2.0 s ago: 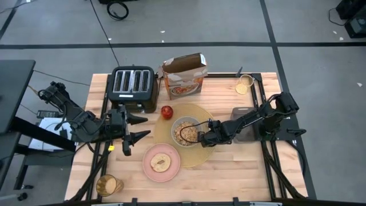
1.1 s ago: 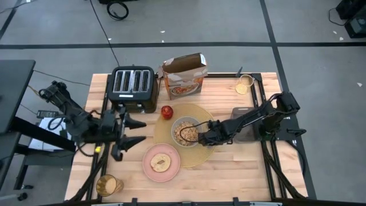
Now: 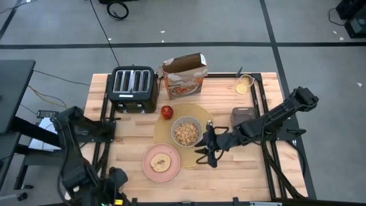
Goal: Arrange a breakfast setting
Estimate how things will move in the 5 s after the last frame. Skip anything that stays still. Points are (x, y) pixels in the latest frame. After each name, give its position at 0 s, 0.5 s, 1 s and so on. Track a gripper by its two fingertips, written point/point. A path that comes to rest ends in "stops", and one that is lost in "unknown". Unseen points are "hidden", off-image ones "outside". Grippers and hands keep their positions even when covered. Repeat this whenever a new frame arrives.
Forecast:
amber glass of milk: hidden (109, 185) hidden hidden hidden (157, 133) (160, 133) (161, 133) (164, 128) (169, 120) (184, 108)
robot's left gripper: (122, 199)/(127, 204) (105, 192)/(114, 197) (110, 186)/(116, 191) (116, 190)/(116, 191) (139, 167)/(139, 168) (156, 149)/(156, 149) (156, 149)/(156, 150) (157, 148)/(157, 149) (157, 146)/(156, 150) (141, 140)/(142, 148) (143, 127)/(144, 135)
robot's right gripper: (194, 151)/(194, 147) (199, 165)/(199, 160) (198, 164)/(198, 159) (201, 160)/(200, 155) (202, 161)/(200, 150) (178, 155)/(176, 138) (166, 153)/(162, 137) (162, 154)/(159, 141) (161, 151)/(158, 137) (169, 140)/(166, 126) (188, 114)/(191, 102)

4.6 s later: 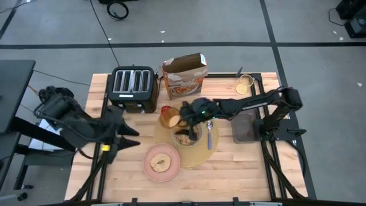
amber glass of milk: (170, 118) (187, 105) (198, 98) (197, 99) (197, 100) stops
robot's left gripper: (141, 136)/(141, 144) (145, 126)/(147, 135) (152, 137)/(154, 146) (154, 131)/(157, 139) (156, 124)/(161, 131) (157, 123)/(161, 130) (155, 123)/(160, 130) (151, 120)/(155, 127) (149, 119)/(154, 126) (149, 119)/(154, 126) (145, 125)/(149, 132)
robot's right gripper: (173, 135)/(171, 121) (191, 110)/(195, 100) (192, 109)/(194, 99) (193, 111)/(190, 101) (196, 113)/(191, 103) (193, 113)/(189, 103) (194, 114)/(190, 104) (194, 114)/(190, 103) (197, 113)/(194, 102) (199, 112)/(197, 101) (209, 109)/(208, 97)

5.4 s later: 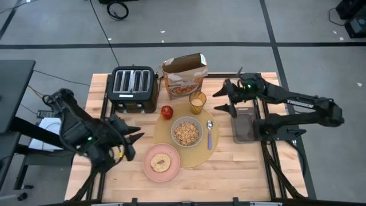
robot's left gripper: (141, 128)/(144, 133) (164, 134)/(164, 134) (169, 117)/(169, 118) (162, 108)/(162, 110) (143, 110)/(143, 112) (140, 114)/(140, 116) (143, 119)/(143, 121) stops
robot's right gripper: (213, 108)/(212, 96) (216, 118)/(212, 111) (218, 116)/(215, 109) (227, 120)/(224, 113) (233, 115)/(231, 109) (229, 121)/(228, 115) stops

